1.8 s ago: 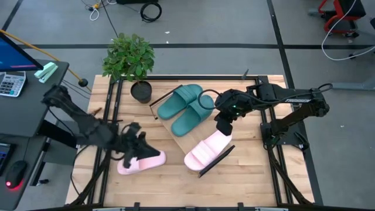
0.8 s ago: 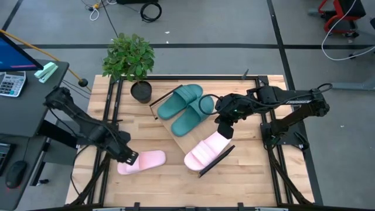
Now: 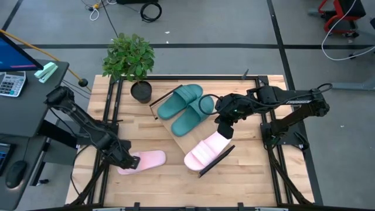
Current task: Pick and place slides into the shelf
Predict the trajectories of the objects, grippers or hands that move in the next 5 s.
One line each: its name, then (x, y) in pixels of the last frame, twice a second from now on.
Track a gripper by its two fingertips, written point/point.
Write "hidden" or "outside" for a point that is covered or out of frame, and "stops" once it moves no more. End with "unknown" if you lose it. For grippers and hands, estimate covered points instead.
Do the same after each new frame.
pink slide: (141, 162) (141, 162) (142, 162) (145, 159) (147, 156) (148, 155) (149, 154) stops
robot's left gripper: (121, 167)/(128, 169) (123, 168)/(130, 170) (128, 167)/(134, 168) (133, 161)/(140, 162) (134, 157)/(140, 157) (134, 152)/(136, 152) (131, 155)/(132, 155) (131, 150)/(131, 150) (130, 153)/(134, 153) (133, 155)/(140, 155) (140, 154)/(143, 153)

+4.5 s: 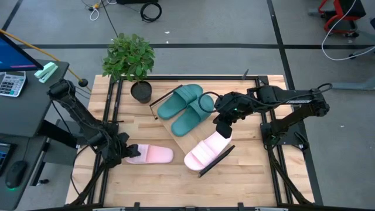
pink slide: (149, 154) (148, 152) (146, 150) (148, 144) (160, 124) (172, 116) (183, 127) (191, 127) (195, 130) (198, 134) (197, 135)
robot's left gripper: (133, 155)/(140, 155) (140, 154)/(143, 153) (145, 157)/(145, 157) (136, 141)/(136, 141) (141, 113)/(141, 113) (164, 123)/(164, 123) (173, 133)/(173, 133) (183, 130)/(183, 130) (188, 138)/(189, 138) (189, 140)/(189, 140) (188, 143)/(188, 143)
robot's right gripper: (213, 123)/(214, 122) (213, 122)/(214, 121) (213, 120)/(214, 119) (213, 121)/(214, 119) (221, 123)/(222, 122) (224, 129)/(225, 127) (229, 129)/(229, 128) (241, 127)/(241, 126) stops

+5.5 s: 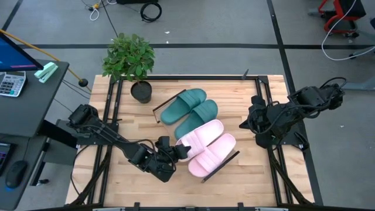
pink slide: (199, 140) (200, 143) (196, 147) (192, 147) (194, 147) (197, 147) (199, 146) stops
robot's left gripper: (189, 149)/(189, 149) (189, 153)/(189, 153) (184, 152)/(185, 152) (182, 149)/(182, 148) (184, 149)/(185, 149) (185, 147)/(185, 147) (189, 149)/(189, 149) (189, 153)/(190, 152) (188, 157)/(192, 154) (189, 156)/(194, 154) (185, 158)/(190, 156)
robot's right gripper: (240, 128)/(240, 127) (238, 128)/(238, 128) (237, 128)/(237, 128) (237, 127)/(237, 126) (234, 129)/(234, 129) (229, 132)/(229, 131) stops

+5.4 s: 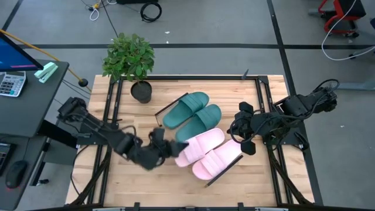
robot's left gripper: (185, 143)/(189, 143) (193, 137)/(193, 137) (187, 140)/(187, 140) (182, 139)/(182, 139) (182, 139)/(182, 139) (179, 136)/(179, 136) (174, 125)/(174, 125) (181, 134)/(181, 134) (184, 142)/(184, 142) (178, 136)/(178, 136) (174, 133)/(174, 133)
robot's right gripper: (227, 133)/(227, 132) (230, 137)/(230, 136) (235, 139)/(235, 138) stops

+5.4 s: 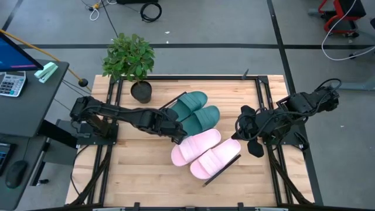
robot's left gripper: (174, 128)/(174, 128) (183, 133)/(183, 133) (204, 133)/(204, 134) (207, 139)/(207, 139) (178, 123)/(178, 123) (150, 122)/(150, 122) (138, 124)/(138, 125) (136, 119)/(136, 119) (138, 121)/(138, 121) (140, 120)/(140, 120) (143, 121)/(143, 121)
robot's right gripper: (232, 139)/(232, 139) (232, 139)/(232, 139) (233, 139)/(233, 138) (234, 138)/(234, 138) (232, 134)/(232, 134) (230, 127)/(230, 127) (229, 123)/(229, 123) (229, 123)/(229, 122) (228, 119)/(228, 119) stops

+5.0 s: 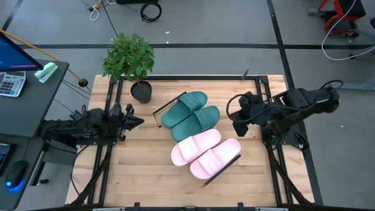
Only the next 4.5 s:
robot's right gripper: (230, 117)/(230, 117) (233, 121)/(233, 121) (238, 120)/(238, 120) (253, 113)/(253, 113) (243, 120)/(243, 120) (240, 119)/(240, 119) (236, 116)/(236, 116) (234, 122)/(234, 122) (232, 126)/(232, 126) (232, 125)/(231, 124)

